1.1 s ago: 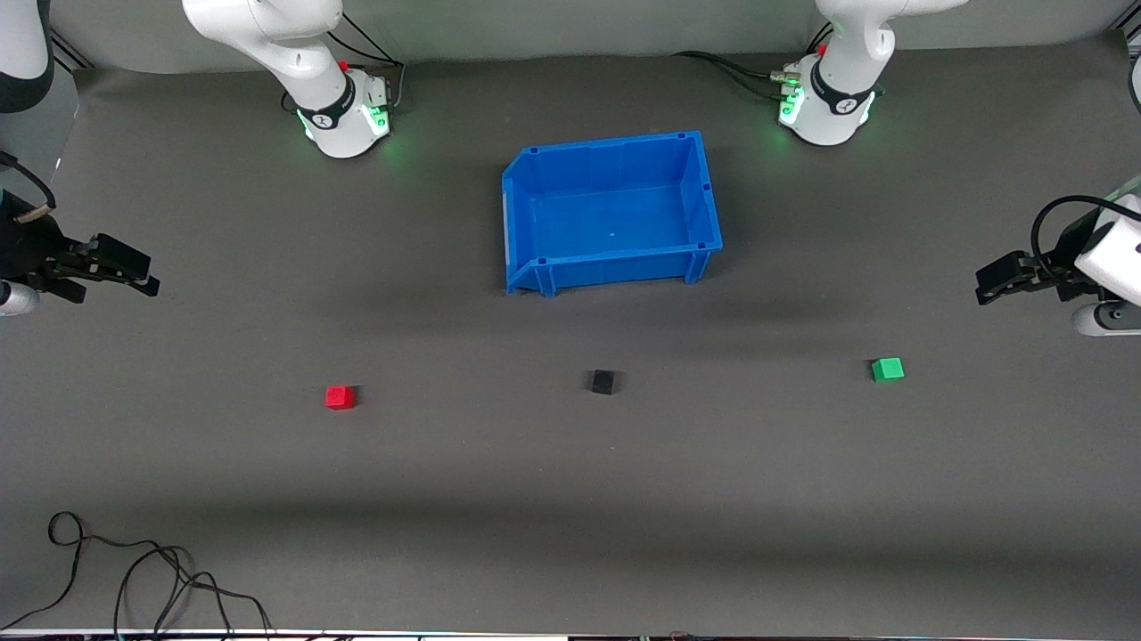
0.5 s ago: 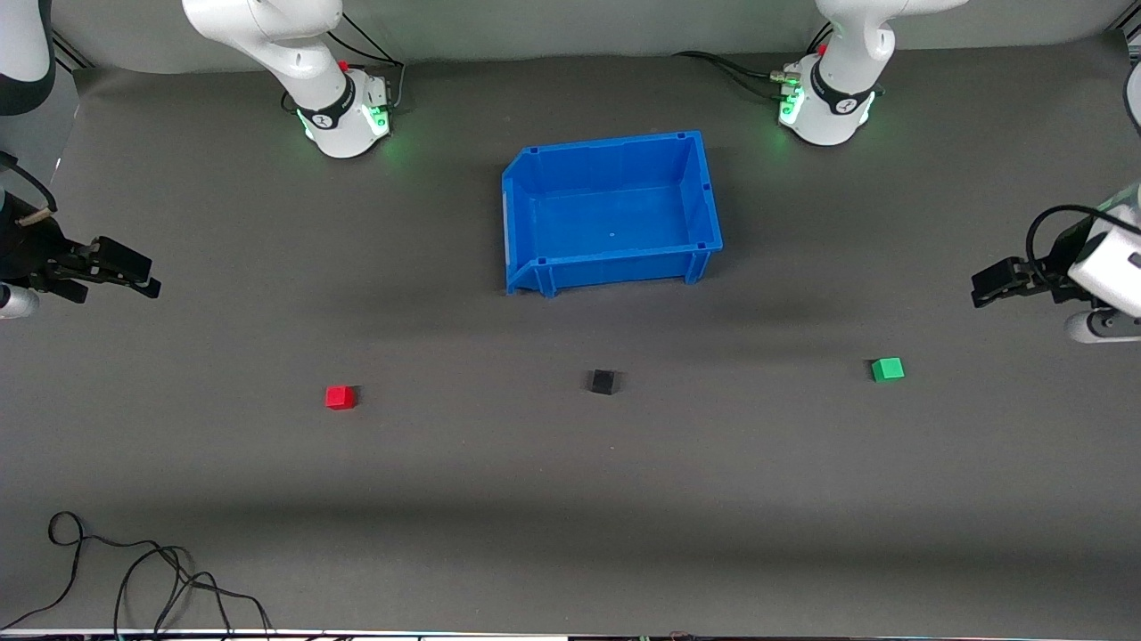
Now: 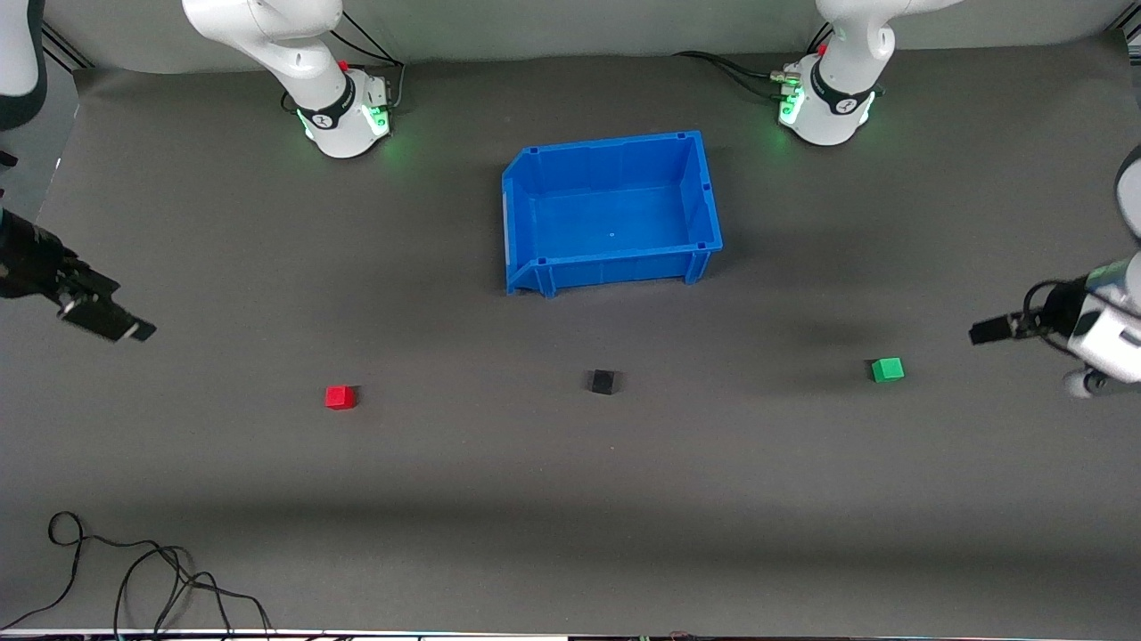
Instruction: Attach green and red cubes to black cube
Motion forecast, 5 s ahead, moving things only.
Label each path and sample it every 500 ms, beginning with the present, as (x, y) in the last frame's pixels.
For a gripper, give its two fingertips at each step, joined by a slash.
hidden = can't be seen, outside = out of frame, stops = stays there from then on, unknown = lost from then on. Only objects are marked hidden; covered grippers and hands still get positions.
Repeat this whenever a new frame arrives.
red cube: (339, 397) (339, 397) (339, 397) (339, 399) (338, 405) (337, 411) (383, 413) (464, 413) (537, 412) (554, 400) (571, 389)
green cube: (888, 369) (888, 369) (888, 369) (877, 371) (852, 376) (827, 381) (773, 382) (698, 381) (631, 380) stops
robot's left gripper: (971, 337)/(1031, 327) (895, 380)/(943, 371) (868, 371)/(905, 368) (873, 375)/(899, 374) (883, 383)/(902, 383) (852, 393)/(869, 385) (756, 394)/(767, 378) (667, 399)/(670, 380) (632, 390)/(633, 372) (632, 401)/(632, 382) (627, 398)/(627, 380)
robot's right gripper: (116, 293)/(150, 332) (204, 319)/(206, 380) (272, 372)/(269, 426) (320, 380)/(318, 427) (334, 381)/(333, 426) (341, 395)/(341, 414) (384, 413)/(383, 434) (492, 412)/(487, 434) (542, 405)/(535, 425) (573, 387)/(566, 406) (584, 375)/(578, 393)

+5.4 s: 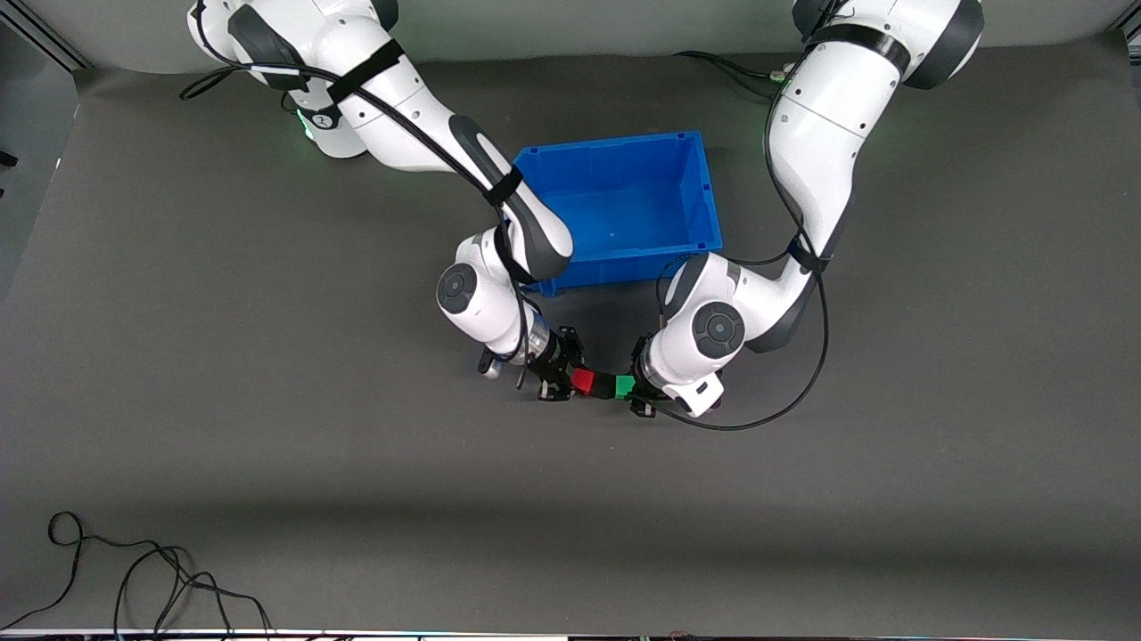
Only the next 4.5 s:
robot's left gripper: (625, 397)/(626, 379) (624, 396)/(624, 378) (631, 420)/(634, 373) (739, 427)/(757, 379) (842, 401)/(887, 371) (905, 349)/(966, 343) (975, 292)/(1045, 290) (957, 297)/(1028, 298) stops
robot's right gripper: (584, 374)/(578, 392) (584, 374)/(580, 393) (587, 370)/(581, 400) (582, 372)/(577, 418) (472, 379)/(484, 429) (314, 352)/(355, 389) (155, 322)/(213, 345) (76, 307)/(142, 316) (68, 304)/(137, 307) (80, 298)/(147, 301)

